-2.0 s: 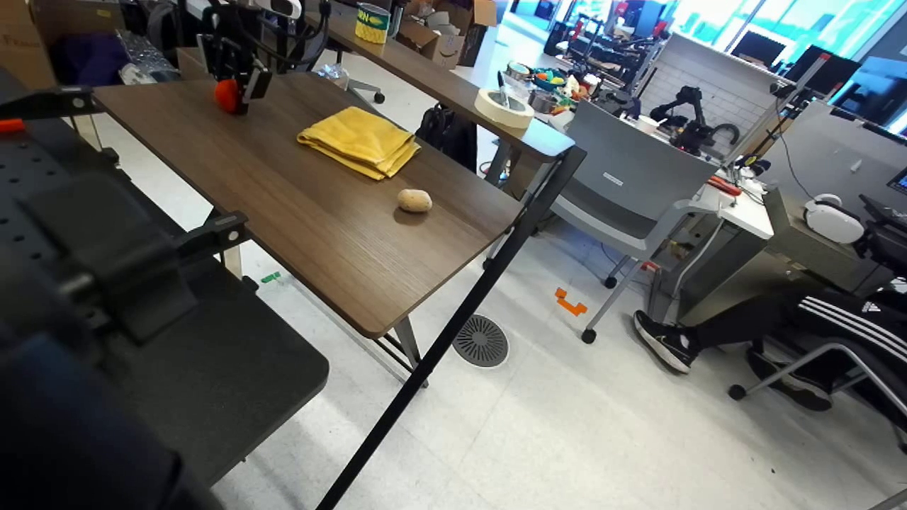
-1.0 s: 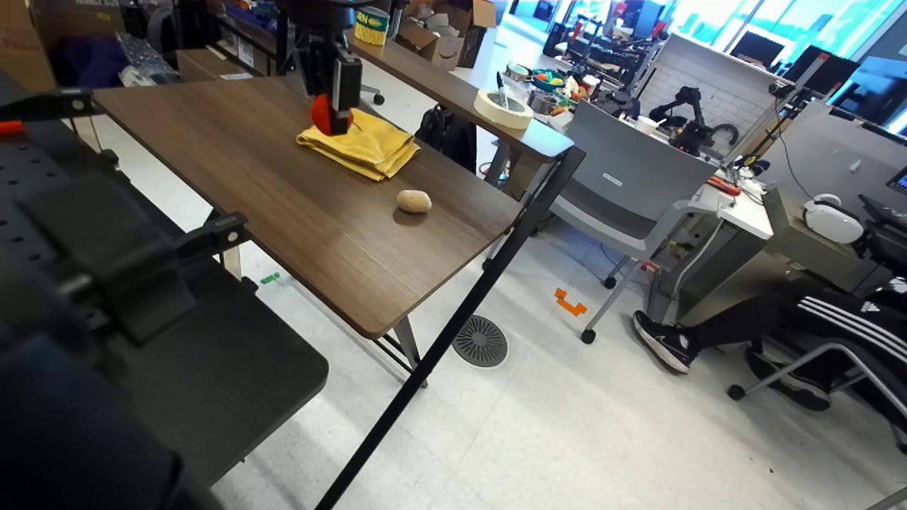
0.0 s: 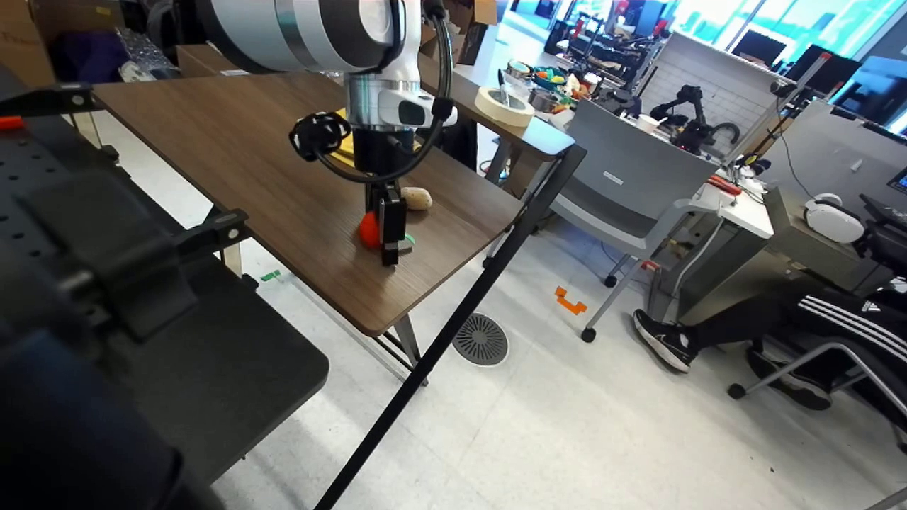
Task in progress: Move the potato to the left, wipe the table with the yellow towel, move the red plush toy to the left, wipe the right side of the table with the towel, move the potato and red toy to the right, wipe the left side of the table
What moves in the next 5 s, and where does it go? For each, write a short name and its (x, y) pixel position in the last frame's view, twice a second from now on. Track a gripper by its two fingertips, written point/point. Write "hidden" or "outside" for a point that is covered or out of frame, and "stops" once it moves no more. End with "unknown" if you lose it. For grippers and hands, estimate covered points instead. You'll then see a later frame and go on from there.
yellow towel: (359, 140) (359, 140) (359, 140) (359, 140) (359, 140) (340, 142) (319, 141) (290, 122) (290, 120) (342, 134) (304, 102)
gripper: (391, 265)/(385, 253) (391, 209)/(377, 185) (392, 138)/(371, 114) (368, 110)/(346, 87) (378, 145)/(357, 125) (376, 154)/(355, 134) (336, 158)/(307, 141) (289, 124)/(254, 111) (311, 134)/(281, 120) (371, 154)/(349, 135) (325, 121)/(303, 102)

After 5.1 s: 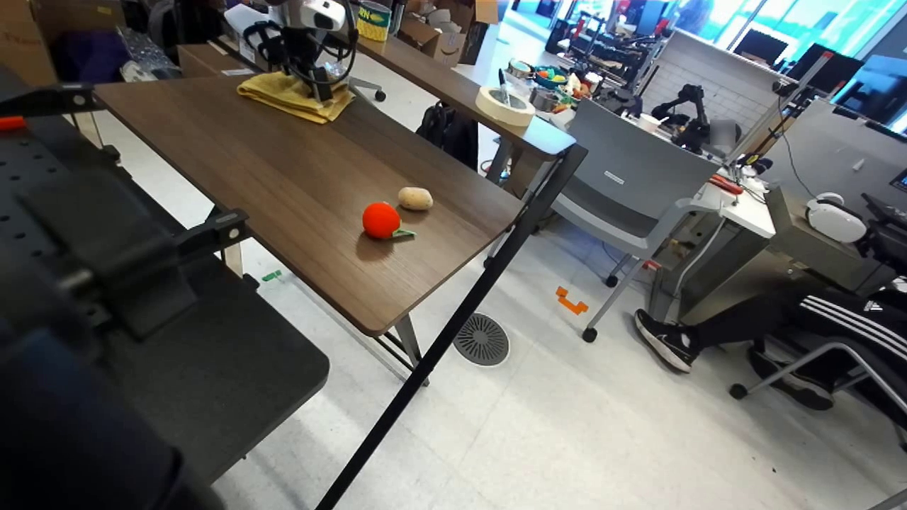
yellow towel: (296, 96) (296, 103) (304, 114) (284, 114) (198, 98) (198, 123) (248, 158) (224, 134) (227, 110) (303, 129) (252, 102)
gripper: (316, 117)/(294, 98) (313, 123)/(292, 106) (348, 150)/(331, 133) (309, 131)/(282, 119) (221, 113)/(182, 101) (209, 139)/(170, 122) (293, 189)/(269, 168) (244, 157)/(217, 136) (248, 125)/(223, 107) (349, 152)/(335, 132) (289, 136)/(271, 115)

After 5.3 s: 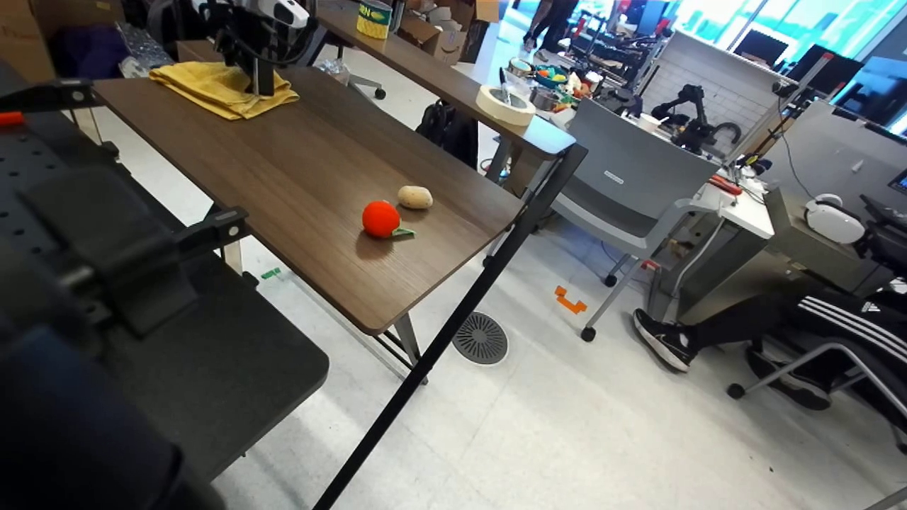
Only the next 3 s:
yellow towel: (225, 88) (273, 109) (342, 142) (256, 118) (223, 111) (273, 131) (315, 144)
gripper: (251, 117)/(230, 96) (316, 138)/(300, 119) (360, 170)/(348, 150) (287, 140)/(265, 122) (232, 125)/(197, 112) (317, 158)/(294, 146) (331, 154)/(312, 137)

